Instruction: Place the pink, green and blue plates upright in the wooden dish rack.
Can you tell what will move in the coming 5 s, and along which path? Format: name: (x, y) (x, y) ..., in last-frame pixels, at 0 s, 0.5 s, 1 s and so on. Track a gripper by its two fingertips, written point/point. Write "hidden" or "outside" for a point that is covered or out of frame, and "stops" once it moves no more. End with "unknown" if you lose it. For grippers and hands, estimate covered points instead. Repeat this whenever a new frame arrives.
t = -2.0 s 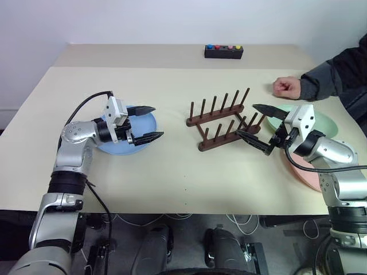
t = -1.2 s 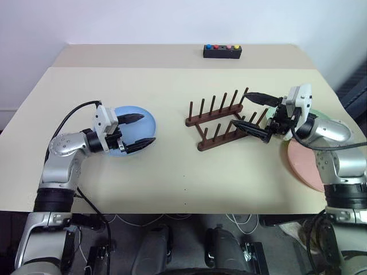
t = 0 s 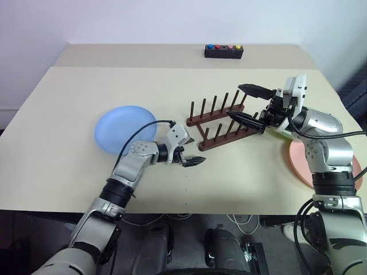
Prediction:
wooden dish rack: (224, 123) (224, 121) (220, 118) (221, 122) (223, 127) (224, 132) (224, 134) (224, 134) (224, 134) (225, 129) (222, 118)
left gripper: (194, 140)/(206, 159) (198, 138)/(205, 146) (198, 139)/(204, 146) (196, 141)/(201, 149) (195, 144)/(198, 152) (193, 147)/(196, 155) (192, 136)/(197, 157) (181, 146)/(185, 159) (201, 159)/(203, 161) (203, 151)/(204, 153) (193, 137)/(195, 139)
right gripper: (237, 86)/(226, 112) (241, 87)/(229, 113) (259, 105)/(248, 131) (265, 120)/(258, 145) (272, 128)/(266, 154) (279, 136)/(275, 162) (275, 132)/(271, 157) (251, 141)/(248, 156) (244, 165)/(244, 167) (236, 157)/(235, 159) (233, 140)/(232, 142)

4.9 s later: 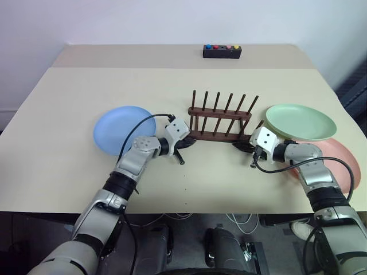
wooden dish rack: (222, 120) (221, 111) stops
left gripper: (194, 139)/(196, 140) (189, 131)/(191, 132) (189, 129)/(190, 131) (190, 129)/(192, 130) (191, 128)/(193, 130) (193, 128)/(197, 134) (179, 119)/(187, 137) (175, 120)/(183, 145) (175, 130)/(182, 157) (177, 131)/(183, 157) (182, 133)/(187, 162)
right gripper: (233, 143)/(232, 144) (232, 129)/(231, 131) (229, 127)/(228, 128) (230, 125)/(230, 126) (232, 123)/(231, 124) (232, 124)/(231, 127) (265, 106)/(256, 123) (283, 107)/(274, 128) (295, 124)/(289, 143) (310, 147)/(306, 165) (313, 165)/(305, 181)

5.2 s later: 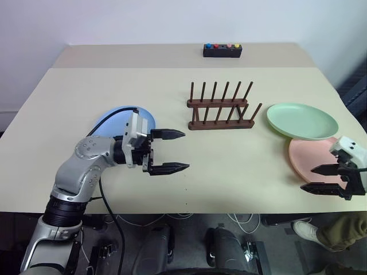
pink plate: (325, 164) (325, 164) (314, 157) (314, 151) (312, 122) (300, 81) (280, 59) (268, 65) (265, 75) (257, 88) (255, 87)
green plate: (302, 122) (302, 122) (297, 120) (295, 119) (291, 117) stops
left gripper: (186, 134)/(190, 166) (190, 139)/(192, 171) (190, 139)/(193, 170) (188, 139)/(191, 169) (186, 134)/(190, 163) (180, 125)/(188, 153) (174, 116)/(185, 142) (170, 117)/(183, 144) (171, 121)/(183, 149) (171, 121)/(183, 149) (177, 119)/(188, 147)
right gripper: (310, 171)/(300, 187) (304, 168)/(293, 185) (301, 168)/(299, 172) (312, 152)/(309, 155) (327, 113)/(324, 116) (322, 68)/(319, 70) (306, 40)/(303, 41) (291, 44)/(288, 46) (287, 56)/(284, 58) (278, 66)/(276, 76) (280, 89)/(274, 104)

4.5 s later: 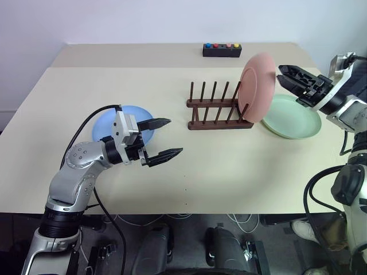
green plate: (291, 117) (291, 117) (291, 117) (290, 116) (290, 115) (283, 80) (276, 45) (262, 41) (244, 61) (236, 70) (229, 83)
left gripper: (171, 121)/(183, 149) (177, 119)/(188, 147) (182, 117)/(194, 144) (182, 117)/(193, 145) (179, 117)/(192, 145) (176, 114)/(189, 141) (173, 111)/(187, 137) stops
right gripper: (278, 66)/(276, 76) (280, 89)/(274, 104) (282, 112)/(271, 131) (281, 122)/(274, 136) (284, 128)/(282, 133) (292, 79)/(289, 83) (301, 30)/(297, 33) (286, 26)/(282, 28) (262, 52)/(259, 54) (251, 61)/(247, 63) (238, 76)/(235, 77)

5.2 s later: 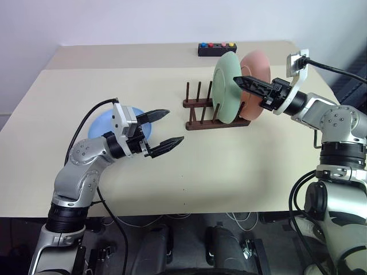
blue plate: (123, 130) (123, 130) (119, 131) (118, 131) (118, 131) (118, 131) (118, 131) (118, 131) (118, 131) (126, 128) (124, 112)
left gripper: (170, 111)/(184, 137) (170, 112)/(185, 137) (157, 106)/(172, 131) (115, 95)/(135, 111) (60, 109)/(86, 117) (66, 108)/(80, 112) (82, 115)/(90, 113) (88, 132)/(101, 125) (94, 132)/(104, 125) (102, 130)/(106, 127) (97, 116)/(99, 114)
right gripper: (236, 77)/(233, 78) (245, 62)/(237, 67) (244, 71)/(240, 89) (218, 75)/(217, 109) (206, 98)/(211, 132) (205, 106)/(208, 133) (207, 107)/(207, 131) (208, 107)/(208, 131) (209, 107)/(209, 130) (211, 106)/(210, 130) (212, 103)/(210, 128)

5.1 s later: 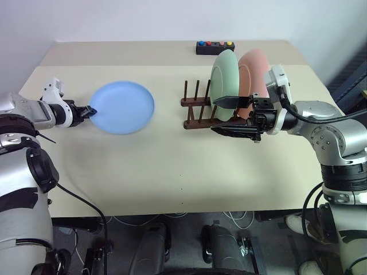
blue plate: (122, 108) (133, 74) (144, 39) (165, 37) (167, 40) (171, 42) (173, 39) (181, 9) (181, 18) (186, 33) (193, 48)
left gripper: (95, 113)/(97, 111) (107, 91)/(109, 88) (119, 69)/(121, 66) (134, 65)/(137, 62) (134, 66)/(137, 63) (136, 67)/(140, 64) (137, 75)/(144, 69) (115, 94)/(134, 94) (113, 97)/(134, 107) (115, 101)/(135, 116) (116, 107)/(135, 124)
right gripper: (213, 102)/(210, 128) (189, 84)/(188, 114) (165, 66)/(166, 101) (163, 66)/(167, 99) (170, 75)/(174, 97) (174, 88)/(177, 93) (174, 86)/(176, 91) (163, 31)/(161, 37) (184, 8)/(181, 11) (195, 18)/(191, 19) (201, 32)/(198, 34)

